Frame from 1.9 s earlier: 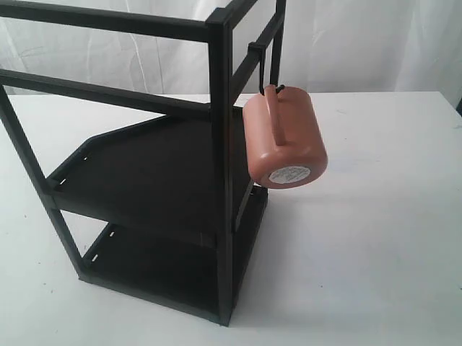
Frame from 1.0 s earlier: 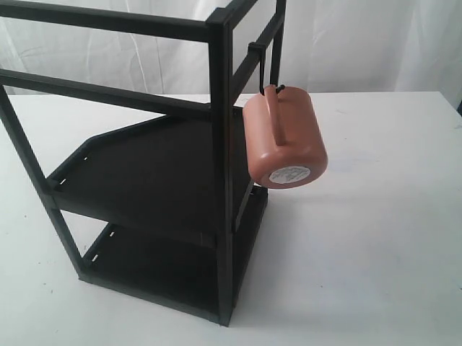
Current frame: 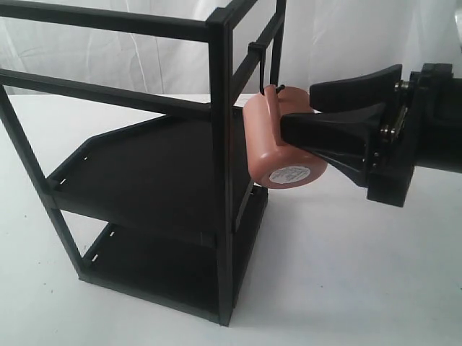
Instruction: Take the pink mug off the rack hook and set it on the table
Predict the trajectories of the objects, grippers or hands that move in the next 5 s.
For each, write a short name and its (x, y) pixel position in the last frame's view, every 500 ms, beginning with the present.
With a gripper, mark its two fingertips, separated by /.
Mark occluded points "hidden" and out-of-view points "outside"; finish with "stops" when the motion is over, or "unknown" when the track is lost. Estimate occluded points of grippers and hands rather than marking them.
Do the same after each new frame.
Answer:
pink mug: (284, 137) (284, 137) (284, 137) (285, 137) (285, 137) (294, 123) (302, 109) (337, 96) (390, 104) (422, 113) (396, 125)
robot's right gripper: (277, 130)/(304, 95) (266, 129)/(291, 99) (252, 130)/(277, 105) (231, 139)/(255, 113) (244, 128)/(253, 119) (247, 119)/(251, 116) (258, 123)/(262, 118) (293, 101)/(298, 96) (384, 111)/(390, 108) (383, 110)/(389, 109) (359, 124)/(364, 122)

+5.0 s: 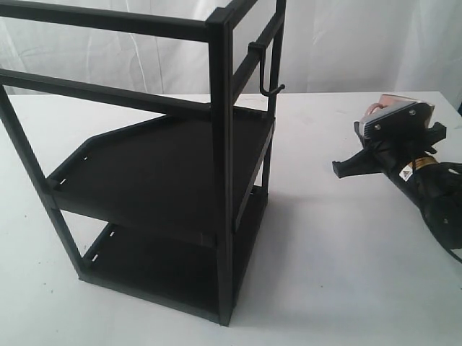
pink mug: (396, 125) (388, 138) (387, 144) stops
robot's right gripper: (359, 124)/(364, 122) (348, 137)/(353, 135) (342, 153)/(346, 151) (341, 153)/(346, 150) (333, 162)/(355, 150) (337, 169)/(359, 157) (343, 180)/(367, 167) (356, 181)/(383, 170) (394, 103)/(431, 95) outside outside

